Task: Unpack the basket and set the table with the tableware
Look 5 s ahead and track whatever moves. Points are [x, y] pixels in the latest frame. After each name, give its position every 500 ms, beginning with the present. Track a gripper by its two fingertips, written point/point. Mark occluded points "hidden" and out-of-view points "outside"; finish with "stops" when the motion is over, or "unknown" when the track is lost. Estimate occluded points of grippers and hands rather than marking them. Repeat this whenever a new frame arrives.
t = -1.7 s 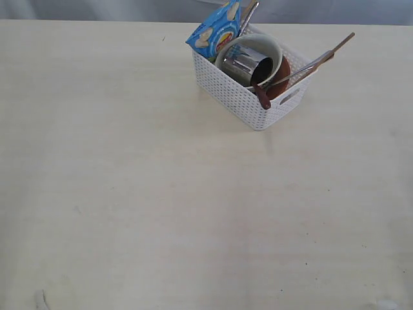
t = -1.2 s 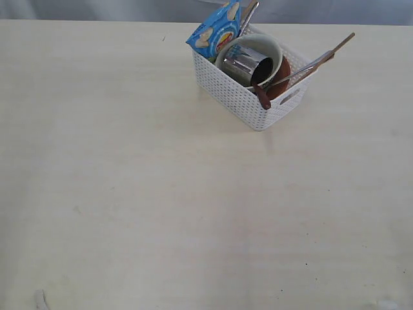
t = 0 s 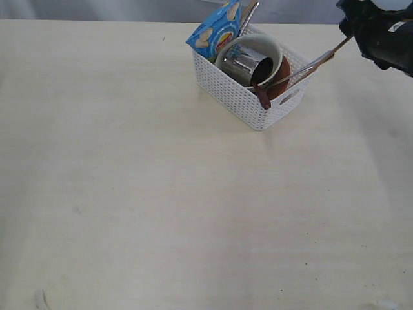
wooden chopstick: [313, 68] [313, 68] [313, 68] [312, 67] [314, 56] [316, 36] [349, 49] [330, 142] [315, 207] [309, 223] [312, 223]
robot's right gripper: [346, 21]/[371, 45] [337, 28]/[361, 51] [342, 28]/[358, 46] [350, 34]/[352, 37] [361, 7]/[364, 10] outside outside [350, 93]/[355, 94] [299, 135]/[304, 136] [295, 152]/[299, 152] [296, 153]/[300, 153]

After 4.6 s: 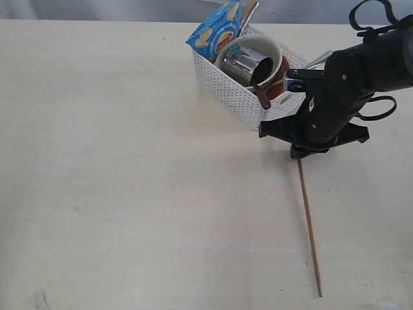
robot's right gripper: [295, 153]/[299, 153] [294, 153]/[302, 153] [285, 151]/[312, 152] [303, 93]/[335, 91] outside outside outside outside outside outside outside/[343, 7]

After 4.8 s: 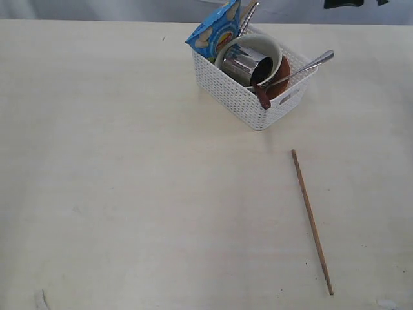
metal fork: [294, 74] [294, 74] [294, 74] [294, 74] [294, 74] [293, 69] [298, 58] [308, 44] [303, 31] [253, 52] [226, 73]
robot's right gripper: outside/[324, 5] [332, 18]/[352, 29] [329, 64]/[349, 75] [320, 41]/[337, 55] [310, 46]/[326, 61] [314, 49]/[315, 49] [325, 19]/[326, 19] outside outside outside [216, 1]/[216, 1]

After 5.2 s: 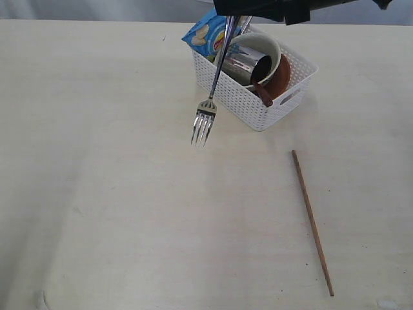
metal fork: [215, 81] [215, 81] [215, 82] [215, 83] [215, 84] [214, 89] [194, 108] [174, 128] [164, 132] [159, 124] [149, 108]
robot's left gripper: outside outside outside outside [63, 34]/[85, 37] [99, 47]/[119, 62] [128, 64]/[150, 82] [131, 63]/[152, 81] [130, 76]/[149, 89] [142, 83]/[143, 84] [127, 78]/[127, 78]
robot's right gripper: [216, 1]/[216, 1] [216, 1]/[216, 1] [216, 1]/[216, 1] [216, 3]/[216, 2] [216, 3]/[216, 2] [217, 8]/[217, 8] [202, 25]/[202, 24] [152, 59]/[152, 59] [141, 56]/[141, 55] [137, 53]/[141, 40] outside

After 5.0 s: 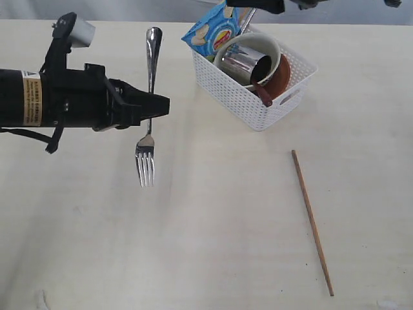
metal fork: [149, 108] [161, 129] [153, 151] [146, 173] [138, 183] [134, 187] [141, 191] [148, 195] stops
robot's left gripper: [127, 78]/[127, 78] [140, 97]/[140, 97] [140, 123]/[140, 123] [132, 139]/[132, 139] [123, 155]/[123, 155] [116, 159]/[117, 158] [113, 163]/[126, 152] [101, 91]/[116, 86] outside outside outside
robot's right gripper: outside outside outside outside outside outside outside outside outside outside [316, 9]/[347, 7]

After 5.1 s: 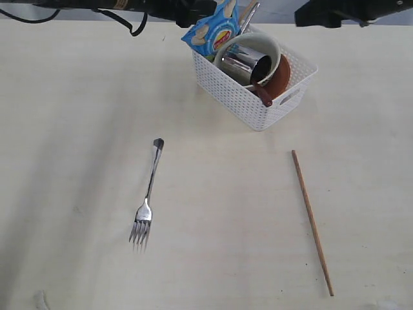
dark brown wooden spoon: [258, 88] [258, 88] hidden hidden hidden hidden hidden [284, 12] [291, 63] [299, 128] [308, 192]
robot's right gripper: [298, 17]/[326, 13] [256, 78]/[285, 65] [251, 100]/[278, 89] [258, 99]/[270, 94] [269, 95]/[279, 92] [298, 101]/[310, 97] [373, 80]/[386, 71] [355, 23]/[354, 6] [331, 15]/[321, 5] [367, 145]/[352, 140] [330, 163]/[315, 161]

